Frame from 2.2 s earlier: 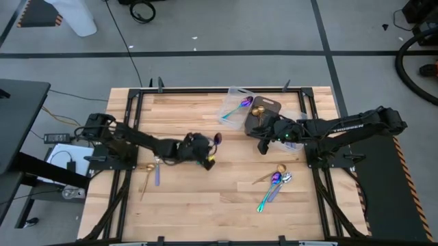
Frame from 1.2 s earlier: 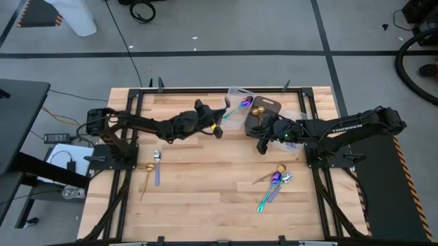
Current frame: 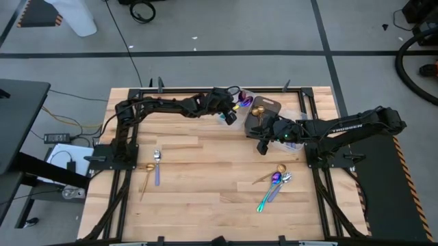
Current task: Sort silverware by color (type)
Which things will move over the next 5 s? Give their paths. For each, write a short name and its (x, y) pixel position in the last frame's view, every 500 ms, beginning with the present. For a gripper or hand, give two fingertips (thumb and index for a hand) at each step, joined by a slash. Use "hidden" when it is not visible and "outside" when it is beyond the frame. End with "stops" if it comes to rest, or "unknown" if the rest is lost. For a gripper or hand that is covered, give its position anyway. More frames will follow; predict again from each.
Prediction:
gold spoon: (270, 174) (270, 174) (270, 174) (270, 174) (270, 174) (270, 174) (270, 174) (271, 174) (270, 173) (266, 168) (260, 156)
robot's left gripper: (235, 105)/(236, 106) (234, 105)/(236, 108) (229, 113)/(231, 116) (233, 136)/(234, 140) (232, 144)/(234, 148) (227, 150)/(229, 154) (221, 156)/(222, 161) (218, 158)/(220, 162) (218, 159)/(219, 163) (218, 157)/(220, 161) (219, 154)/(221, 159)
robot's right gripper: (250, 133)/(251, 130) (250, 134)/(252, 131) (254, 136)/(256, 133) (256, 156)/(256, 152) (264, 174)/(264, 170) (267, 177)/(266, 173) (269, 178)/(268, 175) (268, 178)/(267, 175) (267, 175)/(267, 175) (261, 171)/(261, 171) (256, 158)/(255, 158)

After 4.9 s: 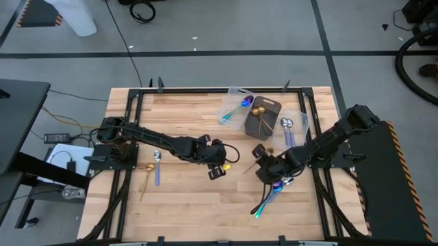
gold spoon: (259, 161) (261, 139) (264, 127) (262, 121) (258, 116) stops
robot's right gripper: (257, 162)/(257, 162) (257, 140)/(257, 140) (261, 129)/(261, 128) (265, 118)/(265, 118) (264, 116)/(264, 116) (263, 117)/(263, 116) (261, 117)/(261, 117) (260, 114)/(260, 113) (256, 122)/(256, 121) (254, 141)/(254, 141) (256, 166)/(256, 165)

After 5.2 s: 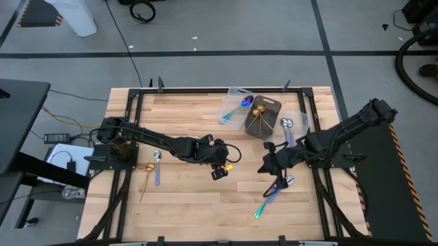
iridescent spoon: (269, 198) (269, 198) (269, 198) (269, 199) (269, 200) (269, 200) (268, 193) (265, 178) (262, 162) (259, 144) (251, 126)
silver spoon with lavender handle: (281, 189) (281, 189) hidden hidden hidden (293, 208) stops
robot's left gripper: (223, 155)/(224, 159) (222, 155)/(224, 159) (222, 155)/(224, 159) (222, 155)/(223, 159) (222, 155)/(223, 159) (222, 155)/(223, 159) (223, 155)/(224, 159) (221, 155)/(223, 159) (215, 155)/(217, 159) (209, 153)/(210, 157) (210, 153)/(211, 156)
robot's right gripper: (258, 173)/(258, 172) (260, 188)/(260, 187) (264, 203)/(262, 199) (267, 208)/(262, 200) (266, 205)/(265, 203) (265, 204)/(264, 202) (264, 198)/(263, 197) (259, 186)/(258, 185) (256, 169)/(255, 168) (253, 153)/(252, 152) (244, 132)/(243, 131)

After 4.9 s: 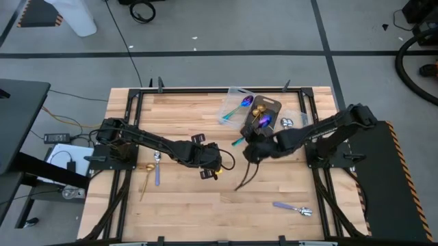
iridescent spoon: (253, 129) (246, 114) (243, 107) (242, 105) (241, 105) (240, 105) (239, 103) (237, 100) (237, 102) (237, 106) (239, 106)
human hand: outside outside outside (281, 243)/(285, 235) (266, 242)/(278, 235) (264, 242)/(277, 235) (270, 243)/(279, 237) (272, 244)/(279, 237) (273, 245)/(279, 238) outside (276, 245)/(281, 239)
robot's right gripper: (246, 136)/(245, 135) (239, 121)/(238, 120) (236, 113)/(235, 112) (236, 109)/(236, 107) (235, 108)/(234, 107) (235, 109)/(234, 108) (233, 108)/(233, 107) (230, 106)/(230, 105) (230, 109)/(230, 107) (231, 115)/(230, 113) (232, 114)/(231, 112)

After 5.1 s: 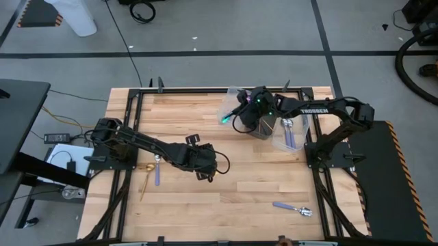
iridescent spoon: (239, 106) (242, 106) (256, 112) (258, 113) (259, 113) (261, 113) (262, 113) (263, 108) (256, 102) (246, 107) (238, 112)
robot's right gripper: (233, 114)/(232, 112) (236, 112)/(235, 110) (237, 112)/(235, 107) (252, 99)/(254, 94) (259, 107)/(263, 103) (260, 107)/(264, 104) (260, 107)/(261, 106) (261, 102)/(263, 100) (248, 94)/(248, 92) (232, 103)/(232, 101) (229, 106)/(229, 105)

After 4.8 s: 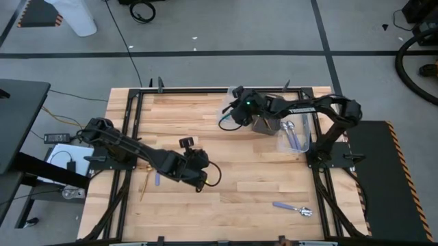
robot's left gripper: (202, 154)/(203, 156) (202, 153)/(203, 156) (202, 153)/(203, 156) (203, 151)/(204, 153) (204, 137)/(205, 139) (210, 121)/(210, 123) (210, 113)/(210, 121) (216, 112)/(215, 118) (217, 112)/(216, 115) (218, 114)/(218, 115) (222, 112)/(222, 113)
robot's right gripper: (231, 106)/(230, 104) (231, 110)/(230, 109) (232, 113)/(230, 109) (231, 110)/(229, 106) (240, 115)/(240, 111) (246, 143)/(247, 139) (255, 147)/(255, 142) stops

